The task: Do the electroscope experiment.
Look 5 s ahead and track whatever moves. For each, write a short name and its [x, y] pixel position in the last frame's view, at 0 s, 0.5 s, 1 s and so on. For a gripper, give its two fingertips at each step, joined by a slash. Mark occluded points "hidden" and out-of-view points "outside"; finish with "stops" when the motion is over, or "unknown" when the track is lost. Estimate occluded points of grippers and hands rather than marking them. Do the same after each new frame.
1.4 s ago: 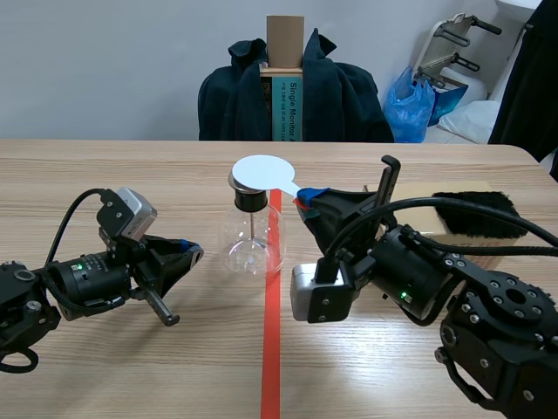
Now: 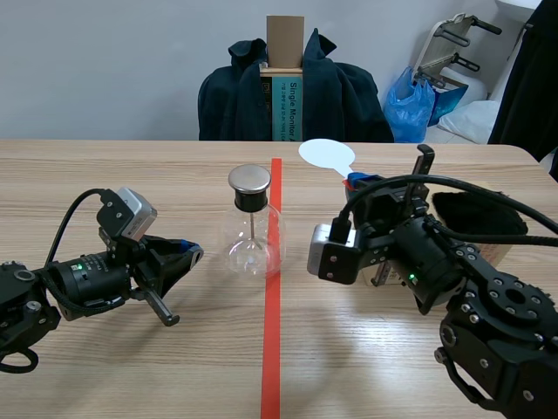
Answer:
white round paddle with red-taped handle: [330, 160] [297, 169] [292, 171] [294, 170] [296, 169] [302, 168] [284, 174] [263, 184] [279, 173] [327, 170] [381, 170]
robot's right gripper: [351, 179]/[351, 178] [330, 186]/[330, 184] [292, 206]/[292, 205] [291, 207]/[291, 206] [323, 189]/[324, 188] [350, 180]/[350, 179] [309, 196]/[309, 195] [296, 204]/[296, 202] [306, 195]/[306, 193] [347, 174]/[347, 172] [403, 150]/[403, 149]

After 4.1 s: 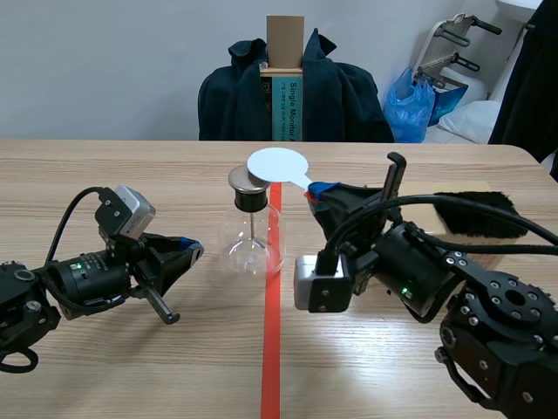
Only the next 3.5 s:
white round paddle with red-taped handle: [283, 170] [337, 170] [392, 169] [408, 198] [408, 218] stops
robot's left gripper: [199, 248]/[199, 248] [199, 248]/[199, 248] [199, 248]/[199, 248] [165, 245]/[186, 278] [80, 234]/[123, 337] [74, 253]/[115, 362] [74, 253]/[115, 361] [67, 244]/[113, 346]
robot's right gripper: [314, 190]/[314, 189] [352, 167]/[352, 165] [418, 159]/[419, 158] [427, 230]/[427, 229] [416, 257]/[428, 233] [460, 268]/[512, 210] [495, 134]/outside [432, 74]/outside

